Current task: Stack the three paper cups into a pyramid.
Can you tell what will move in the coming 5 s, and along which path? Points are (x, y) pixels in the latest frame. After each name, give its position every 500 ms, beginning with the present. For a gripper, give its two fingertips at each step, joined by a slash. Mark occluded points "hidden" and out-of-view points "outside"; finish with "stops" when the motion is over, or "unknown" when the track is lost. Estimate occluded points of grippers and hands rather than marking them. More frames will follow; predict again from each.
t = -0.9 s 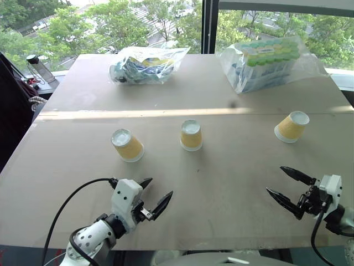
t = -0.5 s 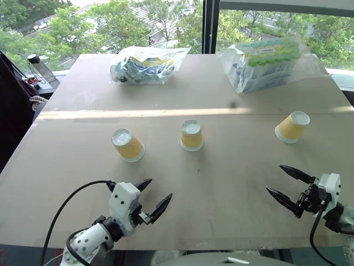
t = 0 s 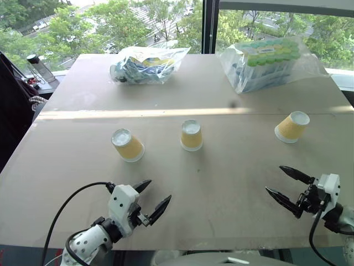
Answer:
yellow paper cup: (191, 135) (189, 135) (187, 136) (199, 130) (210, 126) stops
yellow paper cup: (291, 127) (288, 126) (286, 125) (285, 125) (289, 126) (287, 125) (287, 125) (282, 124) (248, 125) (231, 126) (231, 126)
left gripper: (152, 180)/(171, 194) (146, 175)/(165, 193) (133, 170)/(154, 192) (142, 157)/(162, 181) (159, 152)/(177, 178) (186, 139)/(201, 168) (195, 132)/(210, 160) (192, 132)/(208, 160) (178, 137)/(196, 160) (171, 138)/(191, 159) (165, 144)/(187, 161)
right gripper: (265, 187)/(279, 166) (217, 160)/(230, 140) (186, 141)/(199, 123) (192, 129)/(204, 115) (212, 136)/(226, 120) (262, 120)/(289, 108) (278, 115)/(303, 110) (276, 115)/(295, 112) (241, 119)/(258, 113) (224, 123)/(241, 114) (228, 130)/(247, 118)

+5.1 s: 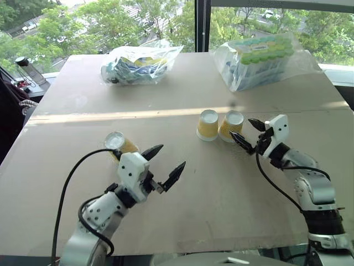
yellow paper cup: (121, 148) (127, 146) (127, 146) (141, 121) (168, 83) (215, 91) (223, 100) (228, 100) (229, 101) (229, 102) (233, 102)
left gripper: (164, 145)/(186, 161) (105, 150)/(137, 154) (107, 137)/(136, 138) (125, 110)/(149, 113) (157, 67)/(176, 75) (213, 70)/(225, 87) (223, 80)/(233, 97) (228, 80)/(238, 97) (230, 79)/(239, 101) (210, 69)/(223, 92) (165, 149)/(181, 162)
right gripper: (229, 131)/(248, 119) (238, 166)/(245, 137) (239, 167)/(246, 137) (241, 160)/(250, 132) (247, 146)/(261, 125) (262, 149)/(282, 130) (270, 150)/(291, 129) (269, 151)/(291, 128) (269, 152)/(291, 129) (266, 157)/(286, 135) (257, 172)/(273, 154)

